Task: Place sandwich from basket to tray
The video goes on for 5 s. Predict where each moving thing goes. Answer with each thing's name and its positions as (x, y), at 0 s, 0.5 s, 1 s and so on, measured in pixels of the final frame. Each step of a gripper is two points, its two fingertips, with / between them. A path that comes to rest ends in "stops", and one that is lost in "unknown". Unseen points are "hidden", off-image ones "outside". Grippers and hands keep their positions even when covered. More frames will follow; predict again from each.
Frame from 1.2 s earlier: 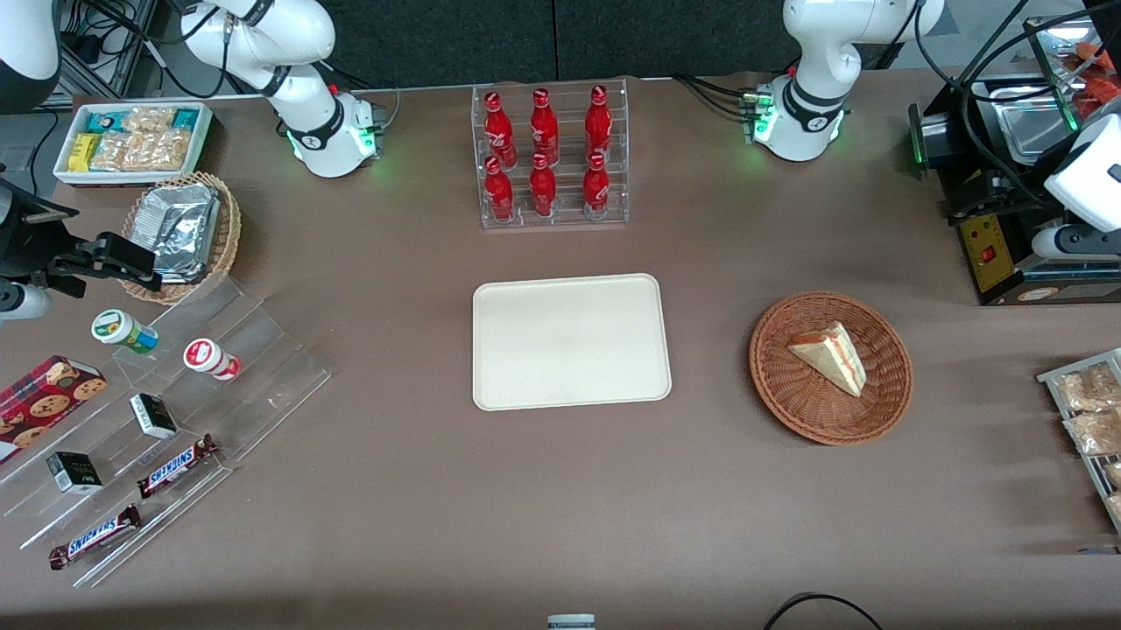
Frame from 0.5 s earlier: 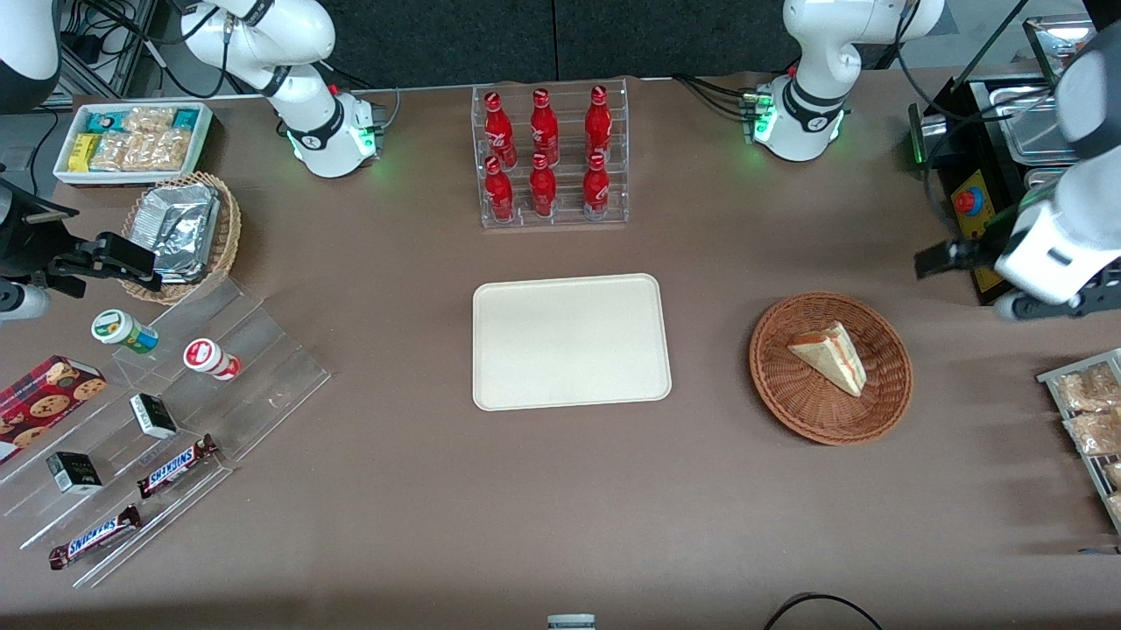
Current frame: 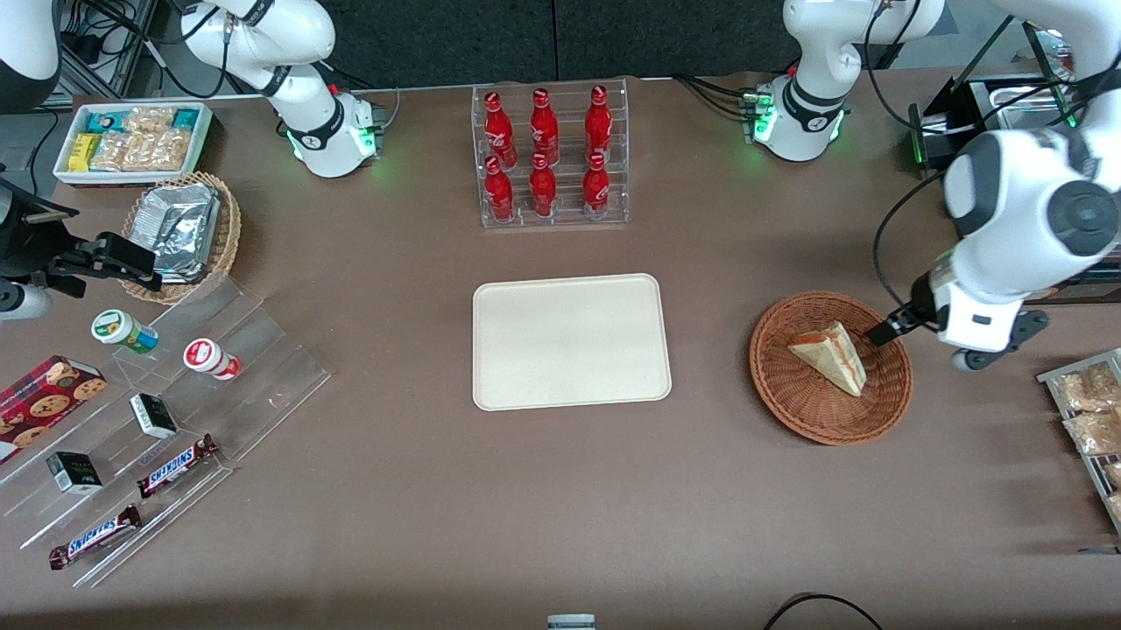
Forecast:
triangular sandwich: (832, 357) (832, 357) (832, 357) (832, 357) (832, 357) (842, 340) (771, 324) (656, 334) (588, 345) (567, 347) (567, 347)
gripper: (873, 339)/(916, 310) (834, 357)/(864, 323) (817, 363)/(845, 328) (814, 361)/(842, 327) (820, 353)/(831, 338) (841, 323)/(847, 317) (761, 292)/(769, 288) (631, 295)/(639, 293) (570, 311)/(577, 310) (561, 320)/(568, 319) (554, 321)/(574, 319)

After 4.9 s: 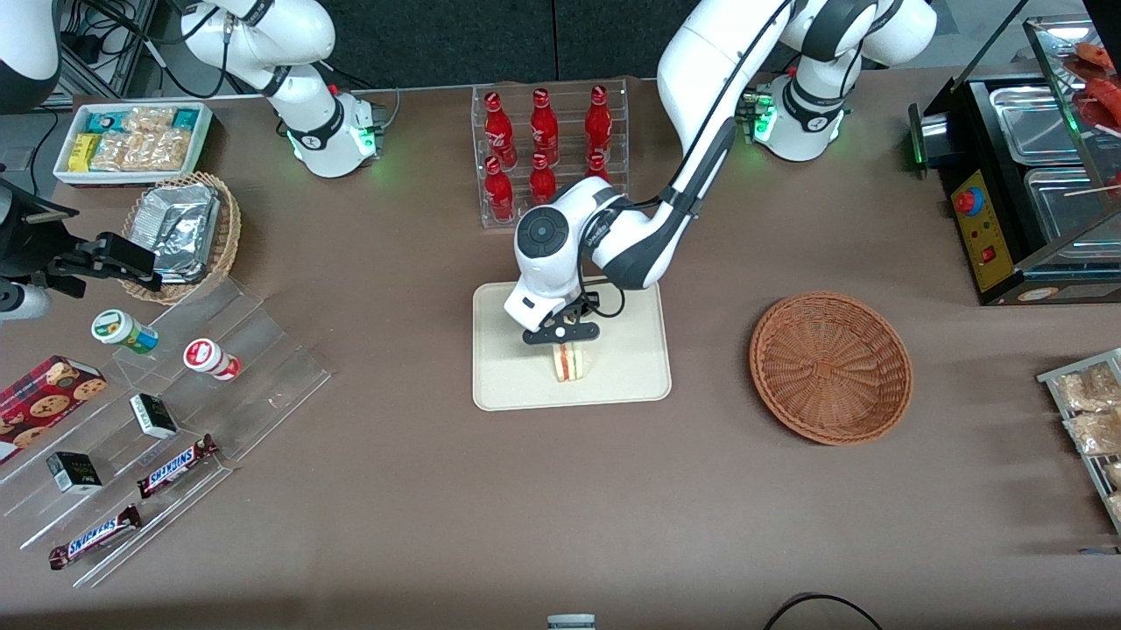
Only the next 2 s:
gripper: (559, 321)/(571, 320) (541, 311)/(587, 305) (629, 291)/(688, 273) (771, 257)/(838, 239) (895, 234)/(968, 224)

